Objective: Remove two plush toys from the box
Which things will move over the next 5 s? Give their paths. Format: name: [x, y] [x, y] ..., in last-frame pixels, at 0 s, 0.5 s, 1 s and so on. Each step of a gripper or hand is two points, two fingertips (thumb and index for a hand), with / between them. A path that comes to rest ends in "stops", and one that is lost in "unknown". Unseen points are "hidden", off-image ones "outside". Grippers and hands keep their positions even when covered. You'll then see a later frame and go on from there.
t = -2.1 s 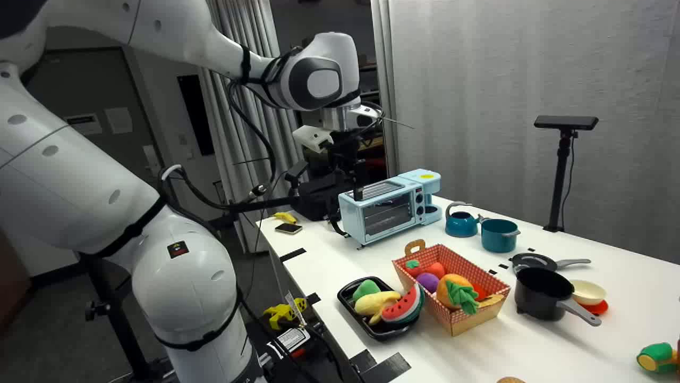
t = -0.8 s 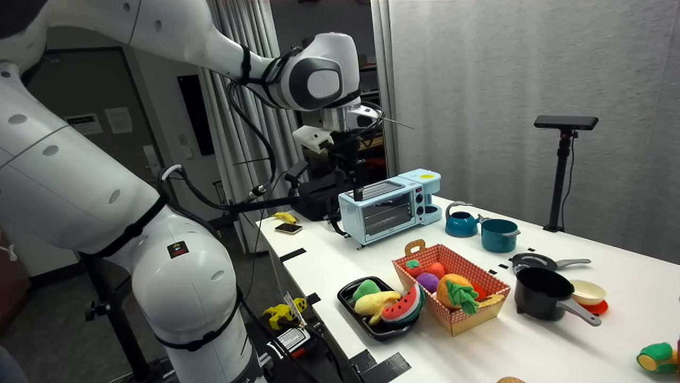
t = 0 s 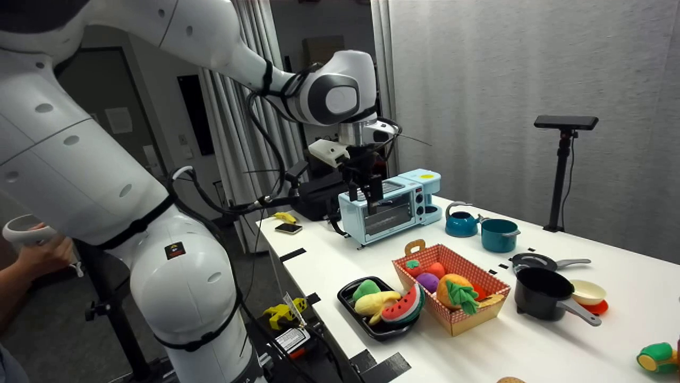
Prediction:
purple plush fruit: [427, 283] [427, 283] [427, 283] [427, 283] [427, 283] [427, 283] [427, 283] [428, 283] [429, 281] [430, 279] [420, 251]
operator's hand: [45, 223]/[66, 236] [83, 224]/[97, 233] [28, 210]/[19, 230] [55, 220]/[45, 240] [82, 231]/[71, 250] [108, 241]/[96, 260] [127, 250]/[119, 266] [131, 257]/[123, 271] [131, 256]/[123, 271] [104, 228]/[99, 242] [88, 199]/[88, 213]
gripper: [372, 213]/[355, 200] [394, 234]/[374, 221] [402, 239]/[382, 228] [403, 239]/[382, 227] [412, 250]/[390, 238] [428, 262]/[404, 249] [437, 278]/[412, 264] [442, 289]/[417, 274] [443, 294]/[420, 280] [437, 291]/[426, 284] [432, 257]/[425, 253]

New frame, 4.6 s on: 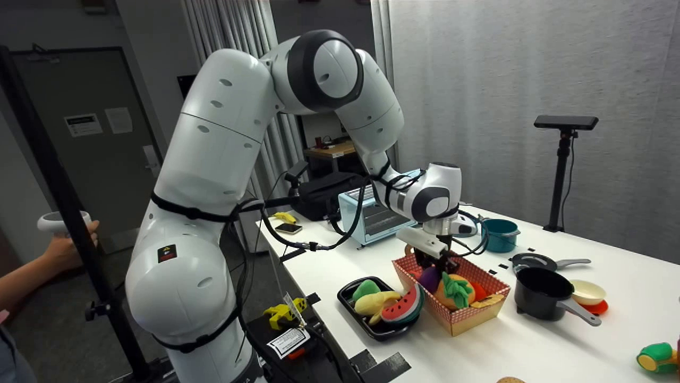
purple plush fruit: [430, 279] [418, 244] [402, 238] [384, 247] [371, 253] [360, 258] [357, 258] stops
operator's hand: [98, 221]/[93, 235] [85, 193]/[86, 207] [89, 187]/[90, 202] [101, 193]/[98, 209] [90, 185]/[88, 203] [74, 174]/[73, 192] [80, 192]/[76, 211] [90, 218]/[83, 237] [101, 244]/[90, 263] [124, 250]/[119, 267] [132, 256]/[128, 271]
gripper: [437, 287]/[427, 281] [428, 249]/[421, 245] [402, 234]/[395, 231] [389, 252]/[376, 247] [395, 253]/[373, 244] [400, 237]/[378, 230] [411, 223]/[388, 216] [436, 222]/[411, 216] [454, 245]/[428, 236] [459, 274]/[432, 262] [477, 284]/[447, 276]

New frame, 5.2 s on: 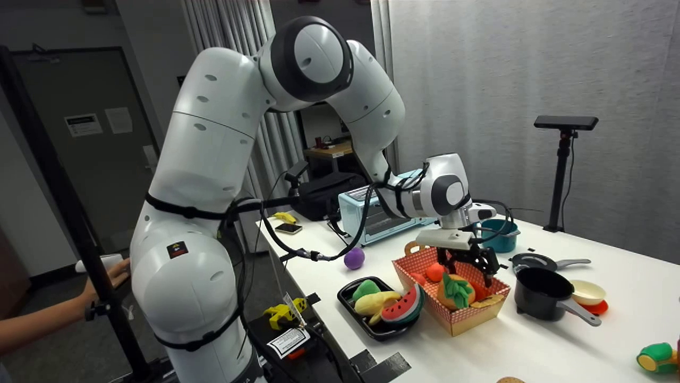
red plush fruit: [475, 294] [468, 283] [461, 272] [450, 257] [423, 223] [402, 223] [395, 239] [388, 254] stops
operator's hand: [134, 260]/[129, 273] [105, 240]/[105, 253] [75, 220]/[82, 232] [54, 201]/[66, 212] [65, 184]/[74, 197] [70, 185]/[74, 198] [55, 180]/[55, 197] [39, 175]/[36, 196] [5, 178]/[4, 200] outside outside
gripper: [486, 284]/[455, 278] [486, 301]/[456, 294] [476, 302]/[462, 298] [460, 263]/[451, 262] [429, 222]/[421, 222] [400, 225]/[393, 224] [393, 236]/[378, 232] [397, 230]/[376, 225] [399, 219]/[377, 215] [403, 213]/[381, 208] [409, 207]/[388, 202]

